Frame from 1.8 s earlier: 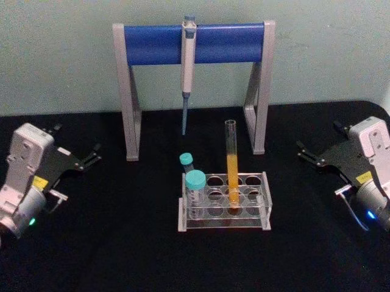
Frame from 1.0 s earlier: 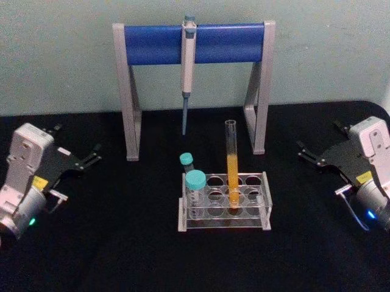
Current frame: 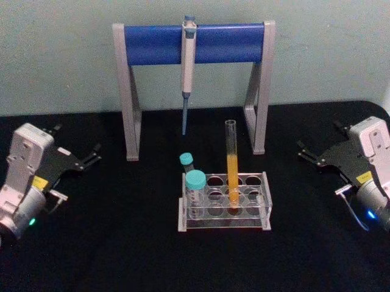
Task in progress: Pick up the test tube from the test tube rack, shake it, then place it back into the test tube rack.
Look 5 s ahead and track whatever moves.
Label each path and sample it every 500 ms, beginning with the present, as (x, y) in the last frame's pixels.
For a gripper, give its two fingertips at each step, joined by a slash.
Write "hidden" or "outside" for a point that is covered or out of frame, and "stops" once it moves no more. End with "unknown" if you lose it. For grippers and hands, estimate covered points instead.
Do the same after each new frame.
robot's right gripper: (303, 148)/(338, 129) (303, 148)/(338, 129) (303, 148)/(338, 129) (303, 149)/(338, 129) (296, 159)/(330, 139) (271, 171)/(303, 151) (240, 179)/(268, 158) (220, 175)/(247, 153) (211, 168)/(238, 148) (210, 167)/(237, 147) (213, 164)/(233, 149)

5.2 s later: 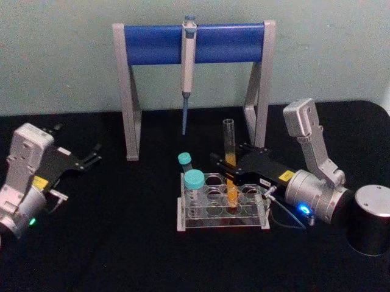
glass test tube with orange liquid: (230, 164) (230, 164) (230, 164) (233, 162) (238, 157) (237, 139) (236, 132) (257, 130) (245, 151) (221, 134) (230, 122)
robot's right gripper: (215, 162)/(231, 151) (221, 159)/(228, 155) (222, 160)/(228, 155) (225, 157)/(232, 152) (230, 150)/(236, 144) (229, 130)/(236, 124) (228, 126)/(234, 120) (249, 129)/(256, 123) (236, 148)/(242, 142) (212, 127)/(219, 121) (222, 119)/(229, 114)

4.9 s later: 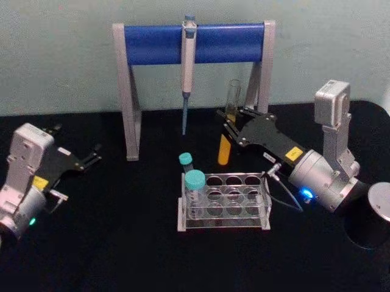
glass test tube with orange liquid: (229, 122) (233, 120) (253, 129) (238, 147) (228, 130) (238, 120) (244, 118) (247, 121) (245, 142) (226, 133) (233, 118)
robot's right gripper: (221, 119)/(228, 114) (226, 117)/(233, 111) (246, 122)/(253, 117) (233, 146)/(240, 140) (215, 123)/(222, 118) (232, 112)/(240, 107) (232, 113)/(240, 108) (243, 113)/(251, 108) (244, 138)/(251, 133) (213, 133)/(220, 127) (227, 111)/(234, 106)

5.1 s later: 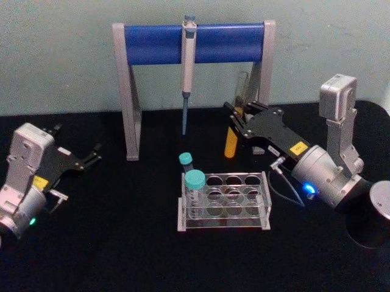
glass test tube with orange liquid: (236, 115) (239, 114) (238, 115) (238, 117) (237, 119) (236, 128) (237, 141) (238, 143) (239, 146) (240, 150) (239, 156)
robot's right gripper: (230, 111)/(237, 106) (231, 110)/(239, 106) (231, 110)/(238, 105) (230, 111)/(238, 106) (230, 112)/(237, 107) (229, 121)/(236, 116) (229, 134)/(237, 129) (231, 137)/(238, 132) (232, 141)/(239, 136) (233, 146)/(240, 141) (232, 152)/(239, 147)

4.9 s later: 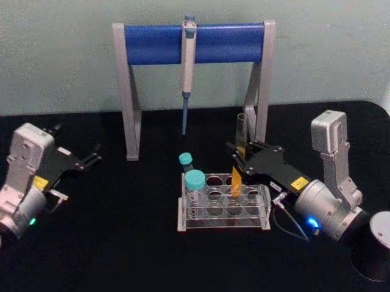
glass test tube with orange liquid: (239, 155) (238, 160) (237, 165) (236, 168) (235, 169) (232, 168) stops
robot's right gripper: (232, 151)/(239, 146) (232, 156)/(239, 152) (231, 161)/(237, 156) (229, 163)/(236, 158) (228, 164)/(237, 158) (220, 168)/(243, 153) (218, 170)/(247, 151) (257, 172)/(290, 154) (294, 180)/(331, 169) (284, 193)/(319, 182) (281, 195)/(315, 184)

